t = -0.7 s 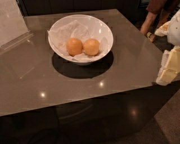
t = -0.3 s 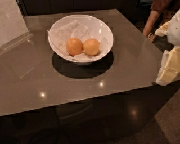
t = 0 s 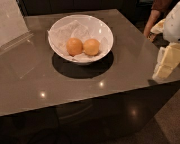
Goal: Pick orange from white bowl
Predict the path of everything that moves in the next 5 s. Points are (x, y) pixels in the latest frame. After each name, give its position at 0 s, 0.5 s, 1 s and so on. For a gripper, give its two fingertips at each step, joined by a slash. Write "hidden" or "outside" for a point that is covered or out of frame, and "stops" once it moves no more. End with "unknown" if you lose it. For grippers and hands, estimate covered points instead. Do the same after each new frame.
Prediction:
robot gripper: (157, 79)/(152, 31) (143, 66)/(137, 25) (135, 60)/(129, 22) (129, 57)/(123, 22) (120, 54)/(115, 22) (115, 51)/(110, 22) (110, 52)/(106, 24) (103, 52)/(98, 26) (98, 51)/(95, 30) (95, 51)/(93, 35) (92, 53)/(90, 37)

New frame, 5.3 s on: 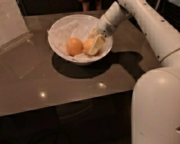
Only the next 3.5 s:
yellowish orange: (91, 47) (91, 47) (91, 47) (91, 46) (91, 44) (93, 40) (97, 37) (103, 36)
robot gripper: (91, 54)/(89, 38) (90, 55)/(88, 39) (90, 56)/(89, 40) (90, 54)/(89, 40) (90, 53)/(89, 39) (92, 49)/(91, 34) (96, 47)/(94, 31) (100, 47)/(99, 28)

